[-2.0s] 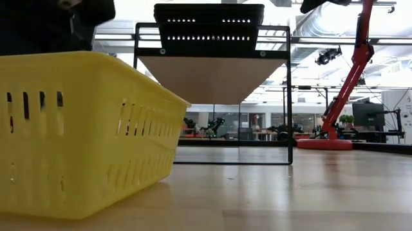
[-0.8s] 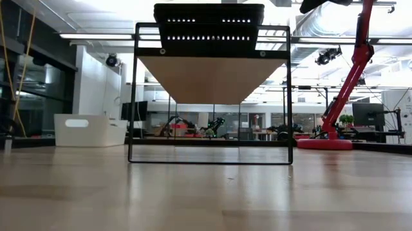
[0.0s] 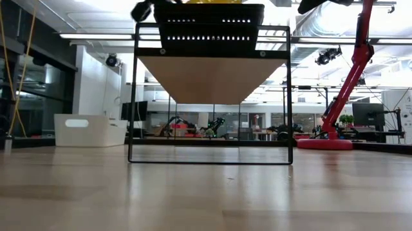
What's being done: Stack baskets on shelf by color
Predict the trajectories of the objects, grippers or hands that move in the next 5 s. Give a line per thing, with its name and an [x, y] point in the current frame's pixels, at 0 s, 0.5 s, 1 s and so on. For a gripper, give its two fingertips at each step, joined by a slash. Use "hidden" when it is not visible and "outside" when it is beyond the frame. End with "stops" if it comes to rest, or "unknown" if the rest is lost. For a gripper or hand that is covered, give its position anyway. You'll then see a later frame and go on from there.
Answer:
yellow slotted basket: [212, 9] [212, 21] hidden hidden hidden hidden hidden hidden hidden hidden hidden
robot's left gripper: [188, 5]/[188, 5] [186, 14]/[186, 14] [194, 28]/[194, 28] [190, 32]/[190, 32] [187, 32]/[193, 29] [175, 8]/outside outside outside outside outside outside
robot's right gripper: [300, 13]/[300, 13] [312, 6]/[312, 6] outside [319, 0]/[319, 0] [319, 0]/[319, 0] [318, 0]/[318, 0] [319, 2]/[319, 2] [379, 1]/[378, 19] outside outside outside

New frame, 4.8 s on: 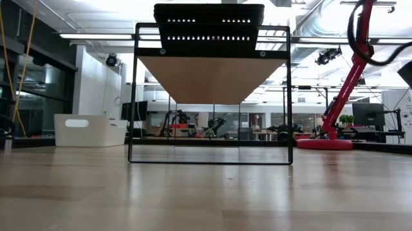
robot's right gripper: outside outside outside [231, 41]/[231, 41] [239, 66]/[239, 66] [243, 71]/[243, 71] [238, 70]/[244, 72] [235, 69]/[245, 71] [244, 70]/[245, 70] [243, 69]/[243, 69] [240, 69]/[246, 70]

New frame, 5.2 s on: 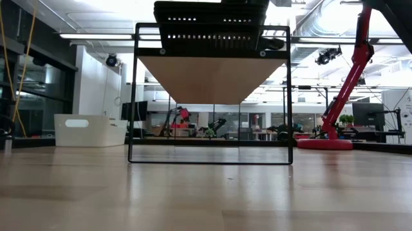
white plastic basket: [90, 130] [90, 130] [90, 130] [90, 130] [90, 130] [90, 130] [100, 97] [140, 45] [175, 9] hidden hidden
robot's left gripper: outside outside outside [103, 80]/[105, 79] [102, 99]/[105, 100] [95, 116]/[97, 118] [104, 103]/[104, 103] [146, 11]/[146, 11] outside [194, 21]/[194, 21] [179, 33]/[179, 33]
robot's right gripper: [240, 67]/[249, 70] [258, 41]/[266, 44] [278, 14]/[281, 25] [288, 10]/[287, 25] outside/[277, 7] outside/[274, 8] outside/[274, 9] outside/[274, 7] outside/[274, 7] outside/[273, 8] outside/[273, 10]

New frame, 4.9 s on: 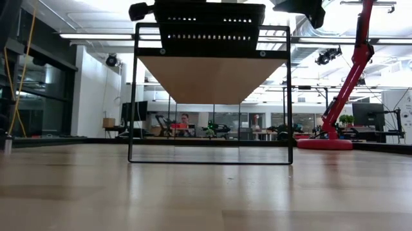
robot's left gripper: [179, 33]/[179, 33] [176, 42]/[176, 42] [177, 41]/[177, 41] [184, 29]/[177, 31] outside outside [152, 17]/[152, 16] [159, 51]/[159, 51] [171, 66]/[171, 66] stops
robot's right gripper: outside/[273, 9] outside/[273, 10] outside/[273, 10] outside/[273, 10] outside [239, 4]/[245, 11] [253, 32]/[253, 32] [248, 40]/[248, 40] [245, 52]/[245, 52] [242, 60]/[242, 60] [250, 47]/[250, 47]

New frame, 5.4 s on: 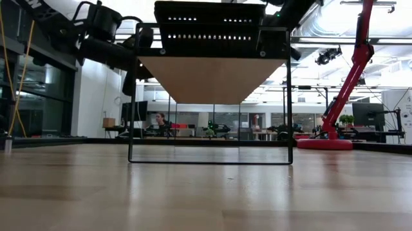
robot's left gripper: [169, 64]/[169, 64] [168, 61]/[168, 61] [154, 24]/[154, 24] outside outside outside outside outside outside outside outside
robot's right gripper: [253, 67]/[253, 67] [249, 67]/[249, 67] [252, 54]/[252, 54] [259, 33]/[259, 33] [260, 33]/[260, 33] [260, 34]/[260, 34] [260, 34]/[260, 34] [260, 34]/[260, 34] [260, 34]/[260, 34] [260, 34]/[260, 34] [270, 8]/[270, 8]

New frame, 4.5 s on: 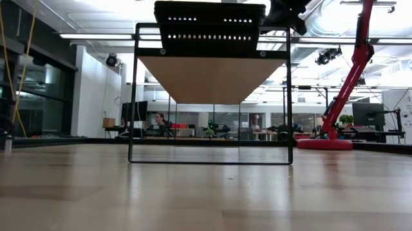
robot's left gripper: outside outside [176, 16]/[176, 16] [175, 16]/[176, 16] [171, 10]/[179, 5] outside outside outside stops
robot's right gripper: [260, 34]/[260, 34] [270, 8]/[270, 8] [276, 10]/[276, 10] [277, 12]/[277, 12] [276, 12]/[276, 12] [249, 0]/[250, 2] [238, 32]/[246, 36] [232, 43]/[240, 45] [240, 38]/[248, 40] [235, 44]/[242, 47] [236, 47]/[237, 47]

